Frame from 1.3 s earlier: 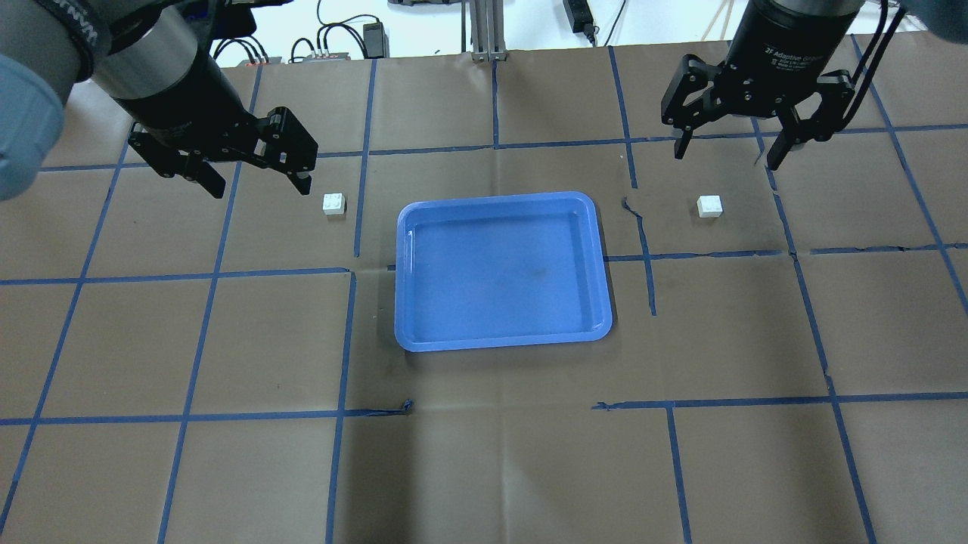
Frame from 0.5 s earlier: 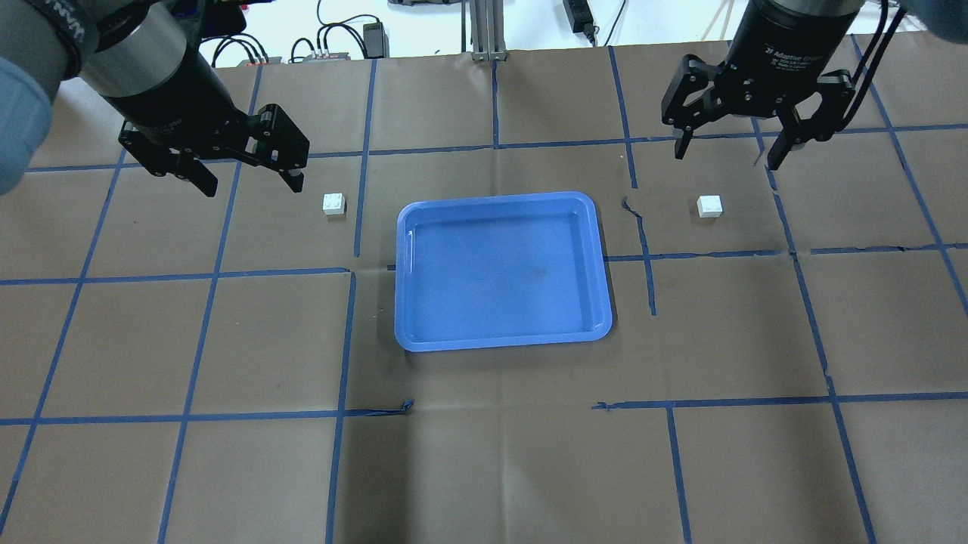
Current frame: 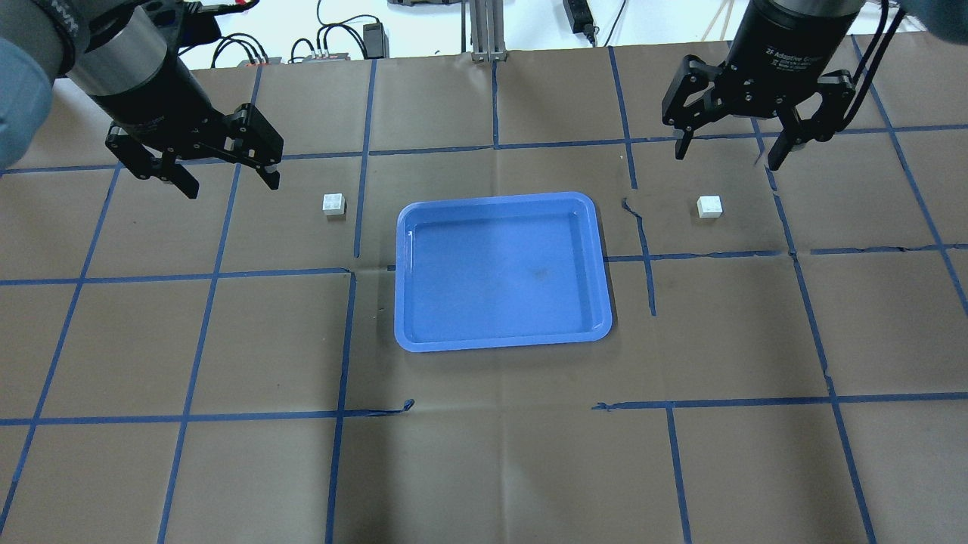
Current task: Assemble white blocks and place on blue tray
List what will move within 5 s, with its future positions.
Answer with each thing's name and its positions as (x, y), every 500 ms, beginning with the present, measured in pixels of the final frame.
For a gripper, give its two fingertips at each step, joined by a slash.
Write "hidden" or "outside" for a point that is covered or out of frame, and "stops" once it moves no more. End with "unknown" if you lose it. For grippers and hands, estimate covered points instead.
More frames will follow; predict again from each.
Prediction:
small white block: (334, 204) (334, 204) (334, 204) (334, 204) (360, 198) (385, 192) (423, 220) (469, 263) (489, 287) stops
robot's left gripper: (211, 187)/(279, 177) (277, 190)/(330, 184) (301, 197)/(348, 194) (316, 202)/(347, 201) (324, 196)/(342, 195) (361, 188)/(379, 189) (440, 211)/(454, 223) (483, 260)/(488, 278) (491, 275)/(493, 293) (497, 272)/(500, 302) (489, 236)/(495, 285)
robot's right gripper: (684, 154)/(769, 162) (706, 152)/(784, 134) (756, 162)/(796, 115) (820, 164)/(803, 109) (843, 155)/(810, 103) (804, 170)/(781, 121) (754, 202)/(744, 155) (728, 222)/(721, 177) (720, 226)/(714, 184) (715, 219)/(712, 195) (715, 212)/(712, 195)

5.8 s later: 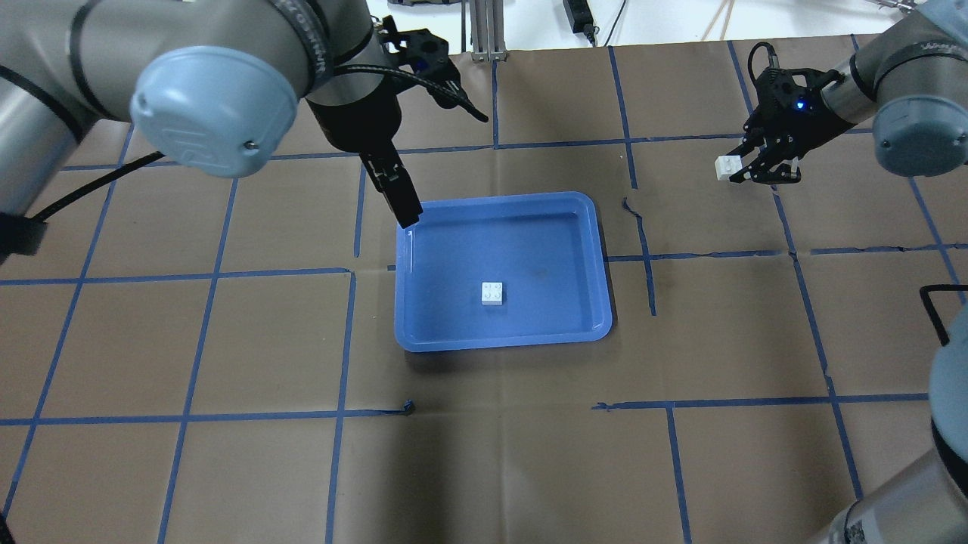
small white block: (728, 168) (691, 180) (566, 219) (544, 246) (523, 272) (519, 281) (515, 288) (513, 289) stops
robot's left gripper: (365, 168)/(402, 216) (298, 166)/(362, 194) (255, 169)/(329, 179) (249, 171)/(326, 176) stops
robot's right gripper: (733, 178)/(730, 159) (674, 201)/(670, 182) (573, 231)/(571, 212) (529, 266)/(529, 247) (528, 283)/(527, 264) (526, 292)/(526, 273) (519, 298)/(519, 279) (516, 301)/(516, 283) stops

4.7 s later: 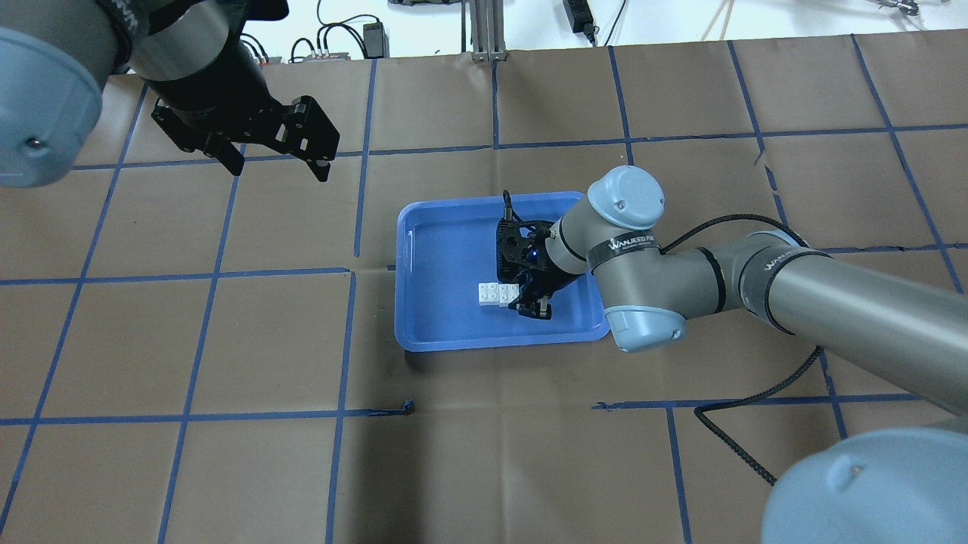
robot's right gripper: (514, 306)/(513, 287) (514, 308)/(513, 289) (513, 306)/(513, 287) (513, 305)/(512, 286) (513, 305)/(513, 286) (513, 306)/(513, 286) (513, 312)/(514, 278) (515, 310)/(516, 261) (521, 282)/(526, 233) (546, 247)/(570, 202) (599, 207)/(650, 175)

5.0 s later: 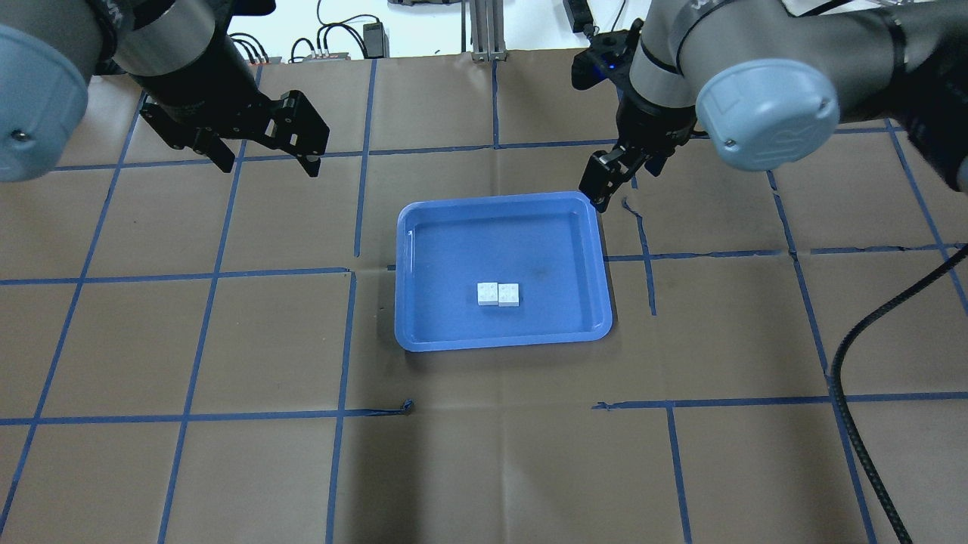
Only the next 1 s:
robot's right gripper: (599, 207)/(650, 175) (658, 177)/(735, 163) (691, 166)/(778, 158)

